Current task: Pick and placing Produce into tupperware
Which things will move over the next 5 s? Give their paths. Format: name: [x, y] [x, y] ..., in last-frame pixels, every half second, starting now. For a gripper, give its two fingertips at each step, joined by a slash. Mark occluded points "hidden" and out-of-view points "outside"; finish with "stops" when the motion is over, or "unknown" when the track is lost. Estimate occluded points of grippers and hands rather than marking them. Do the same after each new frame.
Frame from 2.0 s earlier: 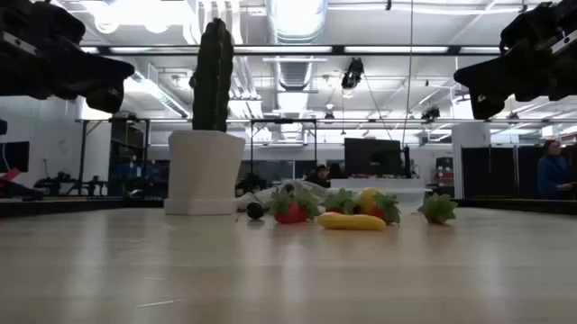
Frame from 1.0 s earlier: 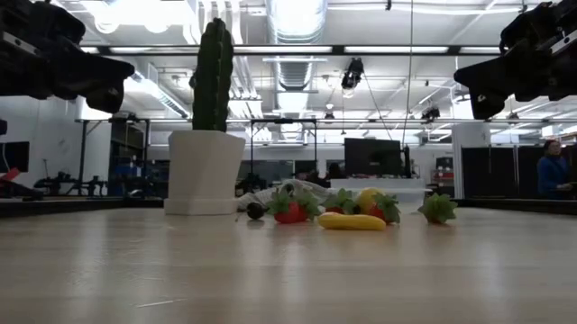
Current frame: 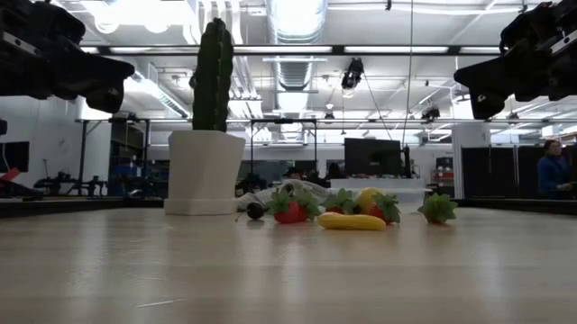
robot's left gripper: [129, 75]/[129, 75] [129, 76]/[129, 76] [129, 76]/[129, 76] [134, 77]/[134, 77] [136, 73]/[136, 73] [137, 76]/[137, 76] [139, 79]/[139, 79] [141, 84]/[141, 84] [142, 85]/[142, 85] [144, 94]/[144, 94] [146, 101]/[146, 101]
robot's right gripper: [454, 79]/[454, 79] [454, 79]/[454, 79] [454, 79]/[454, 79] [454, 78]/[454, 78] [450, 66]/[449, 67] [452, 32]/[434, 40] [435, 109]/[421, 113] [434, 128]/[415, 130] [460, 160]/[435, 159] [454, 199]/[432, 194] [443, 201]/[426, 197]

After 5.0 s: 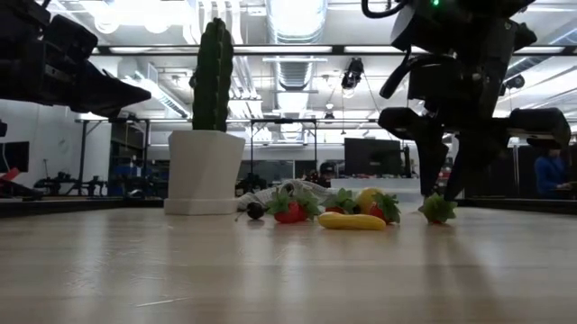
robot's right gripper: [443, 201]/[426, 197] [441, 202]/[426, 198] [439, 202]/[426, 198] [440, 203]/[428, 199] [445, 208]/[432, 204] [443, 208]/[434, 205] [447, 209]/[439, 207] [440, 200]/[419, 193] [445, 201]/[420, 192] [444, 203]/[415, 192] [449, 208]/[419, 198]

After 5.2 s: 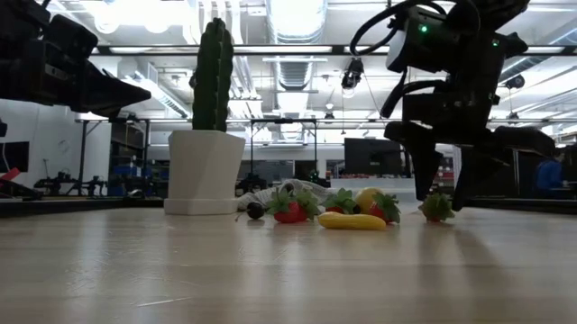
red toy strawberry: [435, 208] [435, 208] [434, 207] [433, 207] [429, 205] [414, 185] [387, 137] [370, 78] [352, 18] [346, 14] [342, 39]
robot's right gripper: [452, 210]/[422, 201] [456, 220]/[425, 210] [447, 218]/[419, 208] [441, 216]/[423, 209] [437, 215]/[421, 208] [425, 203]/[411, 198] [383, 122]/[373, 120] [352, 2]/[346, 8] outside/[342, 5] [346, 10]/[340, 15] [340, 41]/[338, 43]

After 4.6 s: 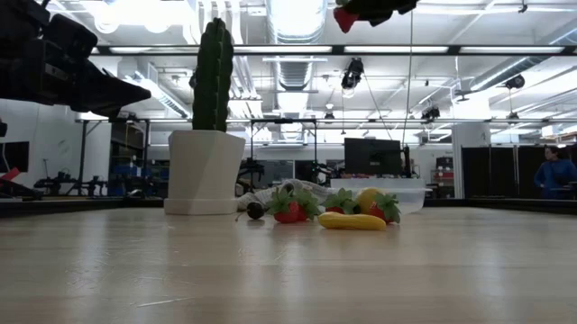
red toy strawberry: [345, 16] [342, 44] [351, 65] [356, 75] [359, 77] [359, 111] [363, 147] [369, 176] hidden hidden hidden
robot's right gripper: [345, 15]/[340, 19] [341, 46]/[339, 48] [347, 67]/[347, 67] [355, 77]/[356, 77] [357, 81]/[358, 80] [356, 110]/[357, 109] [362, 150]/[361, 149] [366, 179]/[364, 177] [367, 194]/[365, 192] stops

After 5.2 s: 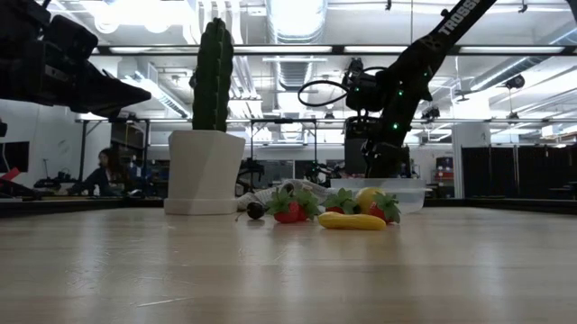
robot's right gripper: [367, 194]/[365, 191] [366, 187]/[364, 185] [354, 115]/[354, 117] [380, 27]/[376, 35] outside [394, 3]/[379, 18] outside/[373, 11] [381, 44]/[362, 57] [381, 110]/[360, 122] [347, 139]/[335, 151] [344, 187]/[334, 188]

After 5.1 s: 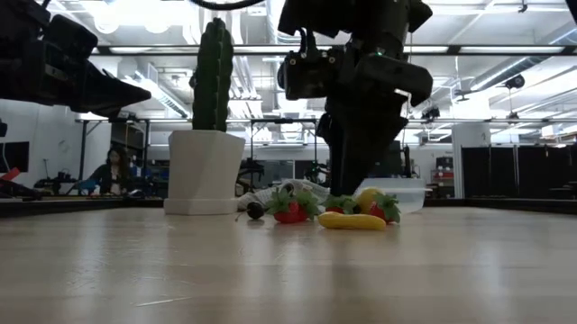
yellow toy corn: [352, 221] [352, 221] [352, 221] [352, 221] [352, 221] [352, 221] [352, 221] [352, 221] [340, 191] [325, 153] [313, 89]
robot's right gripper: [347, 193]/[337, 194] [357, 205]/[346, 204] [359, 209]/[348, 206] [367, 221]/[355, 217] [367, 226]/[356, 221] [367, 226]/[355, 221] [366, 226]/[361, 224] [367, 227]/[367, 227] [367, 227]/[367, 227] [342, 182]/[342, 182] [321, 71]/[321, 71]

